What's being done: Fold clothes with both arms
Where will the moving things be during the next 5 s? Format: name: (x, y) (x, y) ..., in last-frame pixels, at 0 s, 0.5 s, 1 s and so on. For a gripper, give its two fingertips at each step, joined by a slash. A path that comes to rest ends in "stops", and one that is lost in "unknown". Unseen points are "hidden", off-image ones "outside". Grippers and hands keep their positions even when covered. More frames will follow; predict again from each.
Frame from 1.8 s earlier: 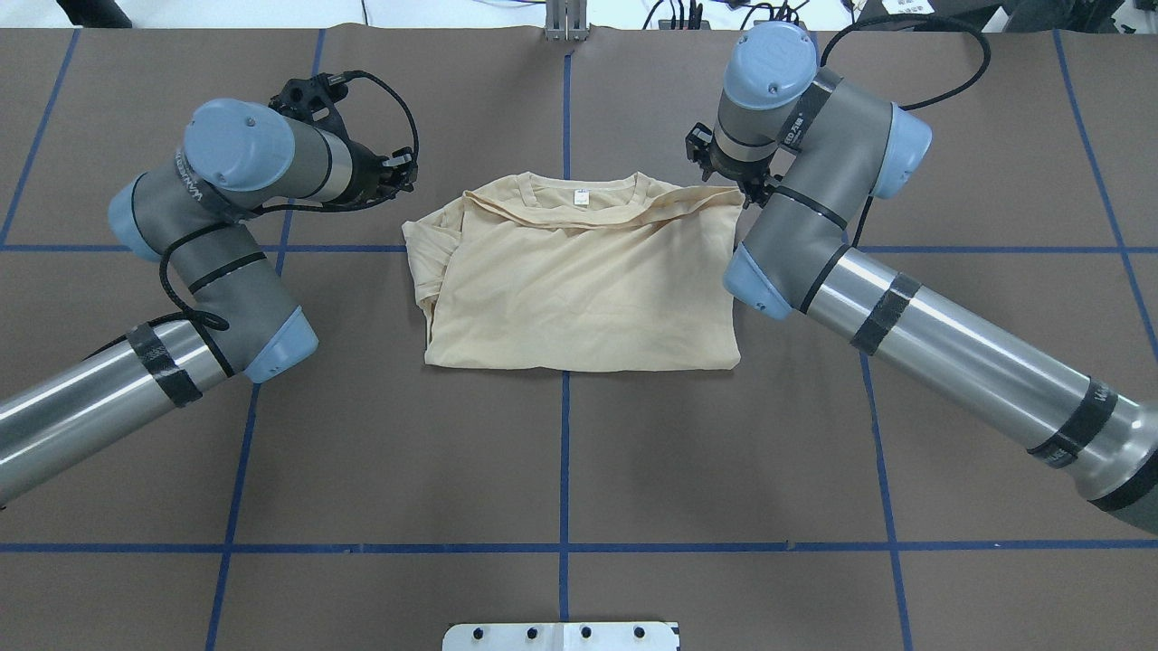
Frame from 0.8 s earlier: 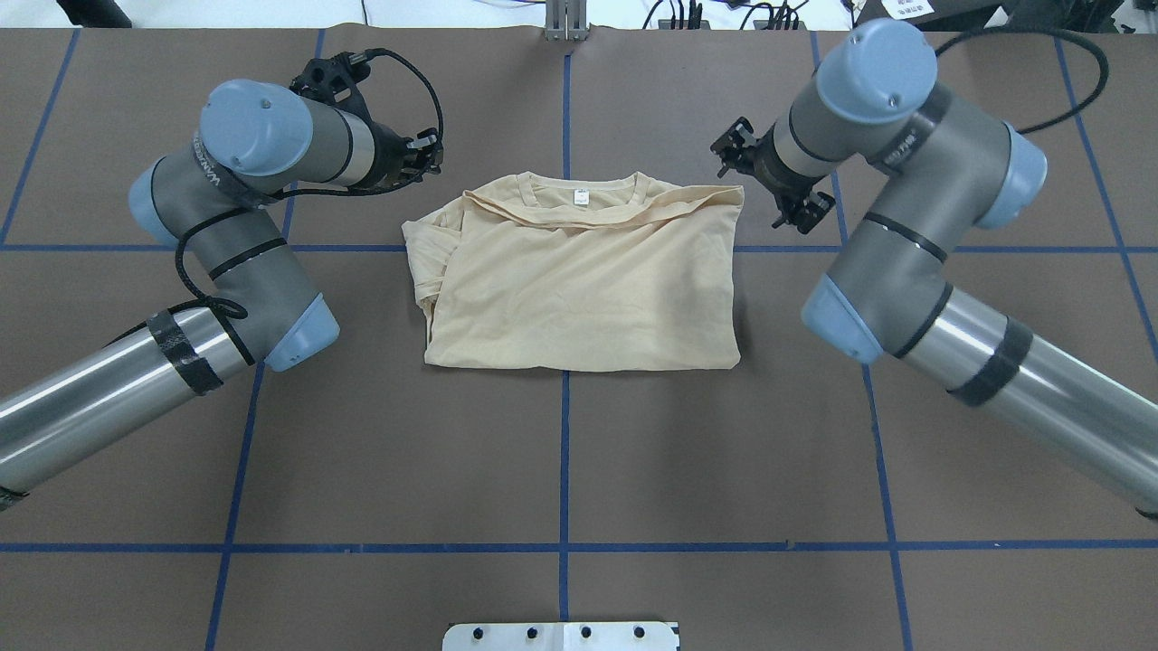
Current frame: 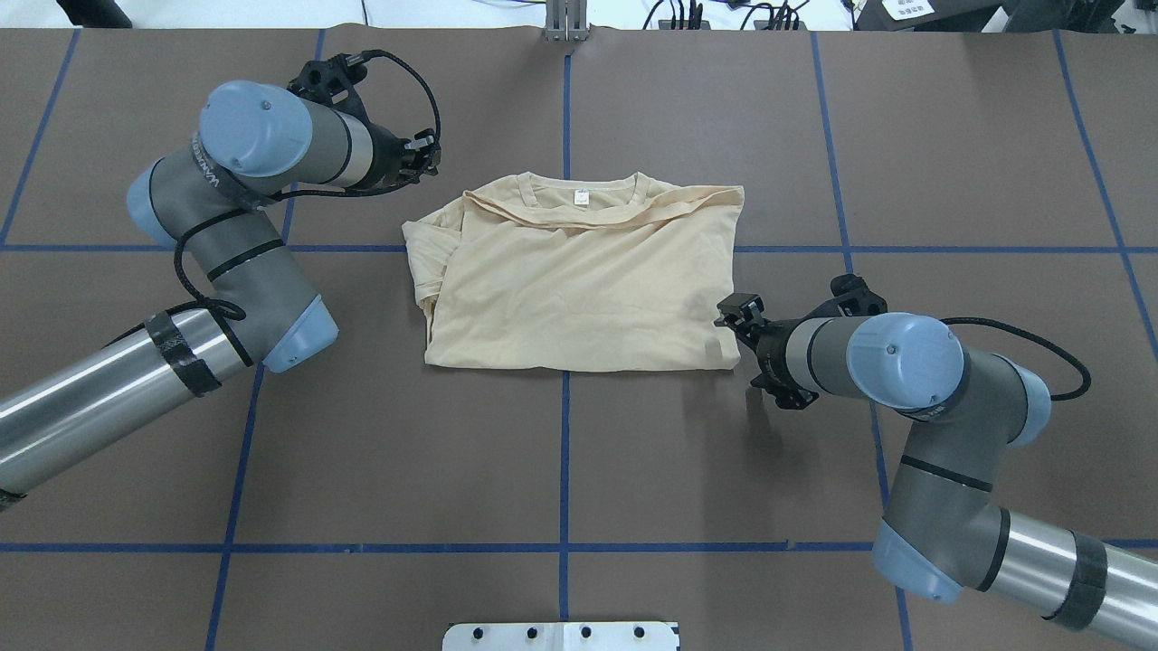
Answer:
cream T-shirt: (579, 277) (579, 277) (579, 277) (579, 277) (579, 277) (579, 277) (579, 277) (579, 277) (579, 277) (593, 294) (616, 332)
robot's right gripper: (721, 323)/(754, 376) (722, 346)/(750, 391) (719, 350)/(744, 390) (719, 352)/(741, 387) (728, 367)/(728, 367) (734, 368)/(734, 368) (733, 369)/(735, 372) (722, 349)/(746, 386) (726, 362)/(728, 364) (739, 370)/(739, 371) (744, 505)/(745, 506)

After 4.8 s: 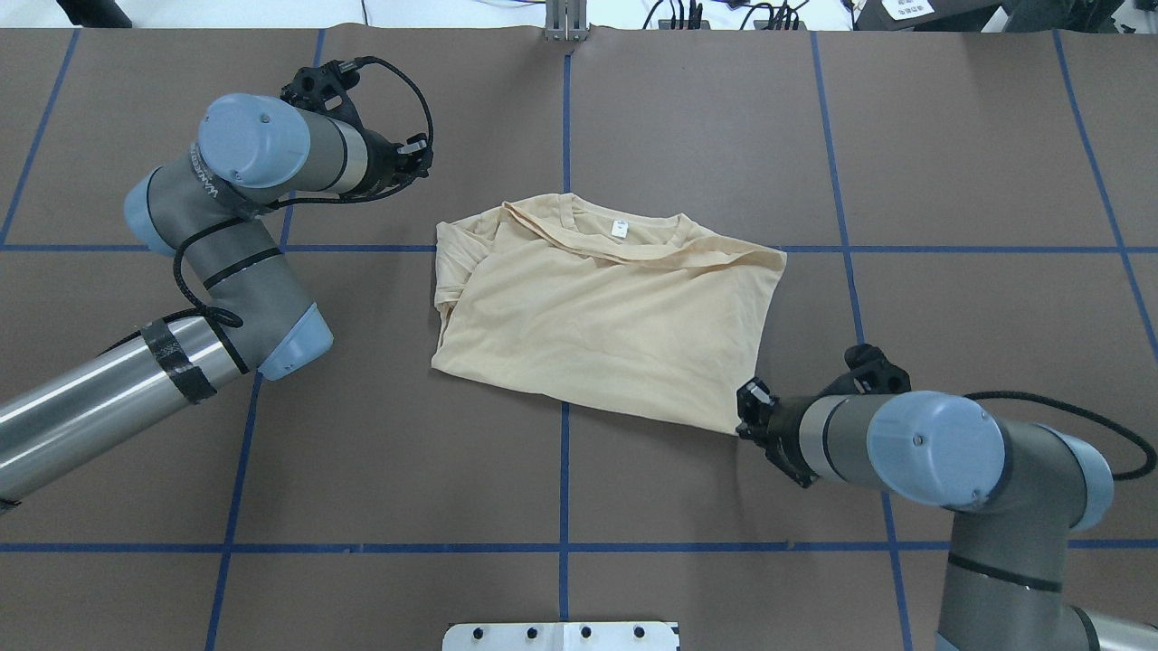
cream T-shirt: (606, 311) (629, 357) (651, 404) (655, 412) (655, 412) (655, 412) (655, 412) (655, 412) (655, 412) (651, 410) (611, 388)
robot's left gripper: (410, 179)/(426, 171) (424, 182)/(440, 175) (427, 207)/(445, 199) (450, 299)/(470, 287) (459, 375)/(486, 363) (461, 401)/(490, 388) (455, 406)/(483, 393) (454, 407)/(479, 396) (460, 404)/(474, 398) (466, 397)/(467, 397) (427, 304)/(428, 303)
robot's right gripper: (744, 424)/(744, 425) (737, 591)/(741, 594) (725, 610)/outside (718, 453)/(768, 515) (717, 323)/(763, 378) (719, 299)/(766, 352) (710, 293)/(756, 346) (707, 291)/(753, 344) stops

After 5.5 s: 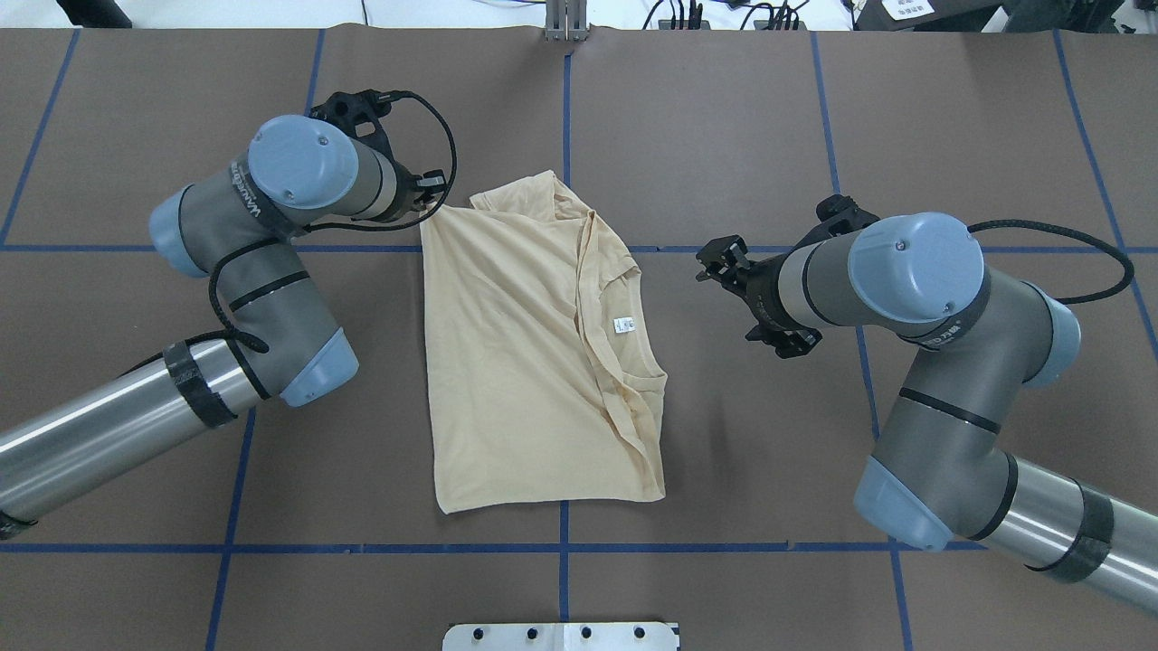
robot's left gripper: (420, 201)/(421, 200) (414, 162)/(440, 155) (390, 170)/(417, 162) (386, 171)/(414, 164) (387, 172)/(415, 164) (386, 171)/(414, 163) (385, 171)/(413, 164) (385, 171)/(413, 162) (378, 179)/(406, 170) (408, 273)/(435, 252) (413, 433)/(441, 409)
robot's right gripper: (703, 277)/(749, 330) (676, 278)/(723, 332) (614, 345)/(654, 404) (601, 414)/(642, 471) (603, 428)/(644, 484) (604, 424)/(637, 472) (598, 420)/(630, 465) (607, 432)/(609, 435) (611, 430)/(613, 433) (613, 449)/(615, 452) (623, 470)/(625, 473)

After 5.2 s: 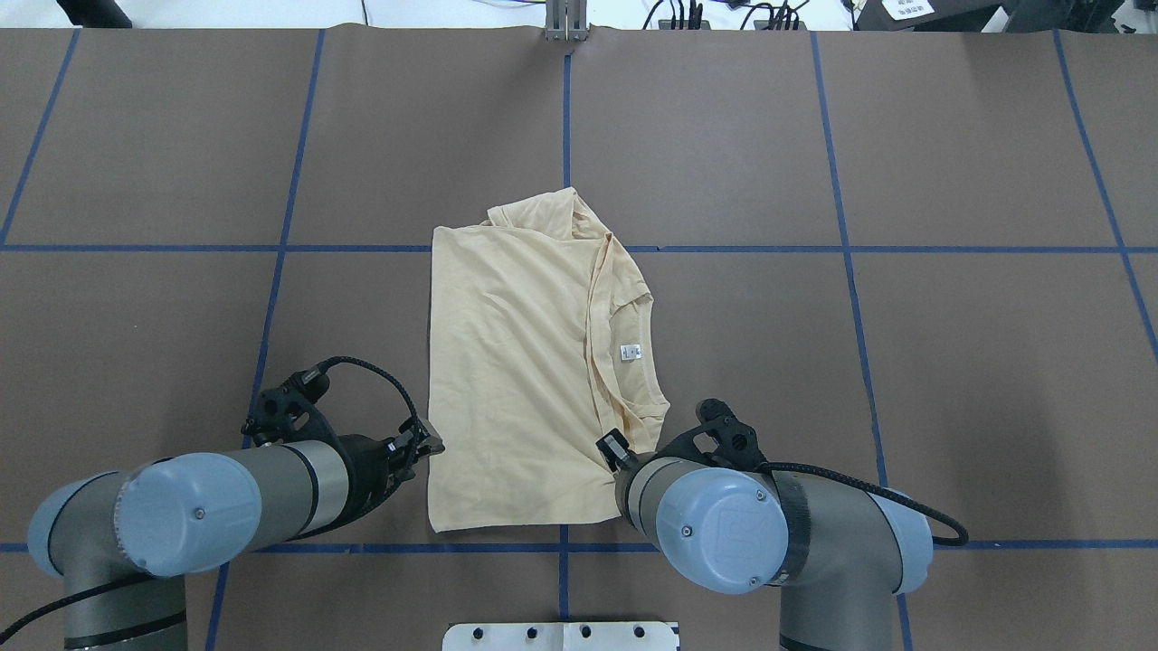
cream T-shirt: (539, 369) (541, 371) (541, 371) (541, 371) (541, 379) (545, 376) (551, 365) (550, 344) (544, 329) (548, 309) (548, 309)
robot's left gripper: (413, 467)/(441, 443) (426, 521)/(452, 496) (427, 537)/(451, 514) (435, 534)/(445, 524) (445, 536)/(445, 536) (449, 554)/(449, 553) (441, 407)/(441, 407) (435, 306)/(436, 305) (424, 252)/(425, 251) (396, 231)/(425, 207) (363, 191)/(402, 166)
robot's right gripper: (623, 474)/(625, 477) (622, 479)/(624, 482) (622, 479)/(624, 482) (621, 479)/(624, 482) (621, 483)/(624, 486) (641, 506)/(644, 510) (643, 397)/(645, 400) (620, 309)/(622, 312) (613, 245)/(615, 248) (594, 186)/(624, 214) (638, 115)/(689, 154)

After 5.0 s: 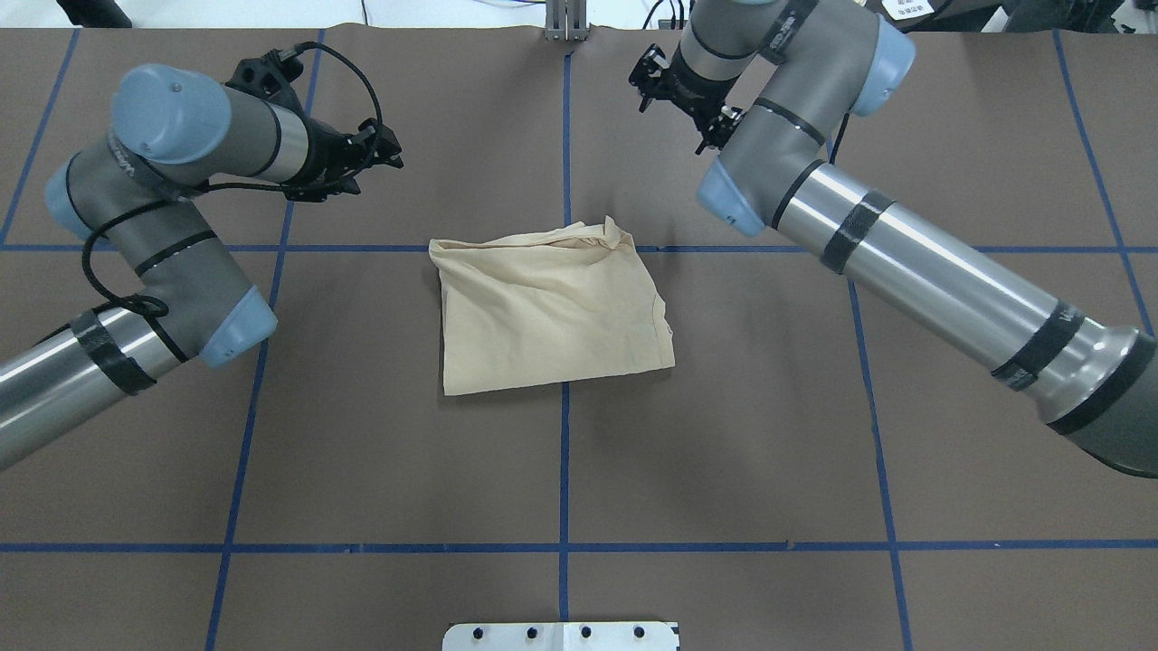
robot's left gripper: (357, 186)/(397, 162) (212, 140)/(256, 140) outside outside outside outside outside outside outside outside outside
robot's right gripper: (650, 111)/(701, 149) (833, 74)/(895, 98) (1133, 66)/outside outside outside outside outside outside outside outside outside

